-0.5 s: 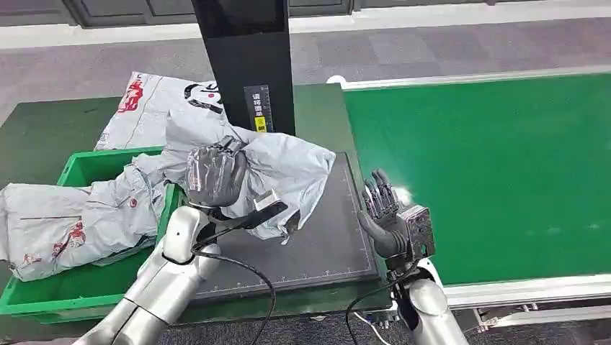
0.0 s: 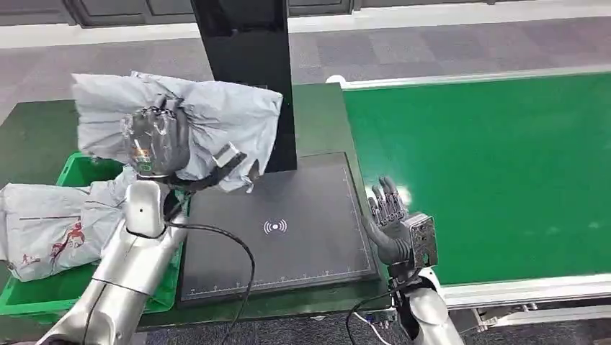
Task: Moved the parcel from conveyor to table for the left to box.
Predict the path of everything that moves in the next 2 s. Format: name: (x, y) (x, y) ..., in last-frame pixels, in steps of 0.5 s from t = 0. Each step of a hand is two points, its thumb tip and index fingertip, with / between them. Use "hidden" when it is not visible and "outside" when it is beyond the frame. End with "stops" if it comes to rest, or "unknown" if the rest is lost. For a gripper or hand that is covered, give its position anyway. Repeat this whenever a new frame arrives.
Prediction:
gray plastic parcel: (179, 129) (88, 184) (88, 200) stops
left robot hand: (181, 110)/(164, 97) (81, 172)/(58, 147) (73, 186)/(45, 161) (98, 169)/(59, 138) (90, 157)/(32, 92)

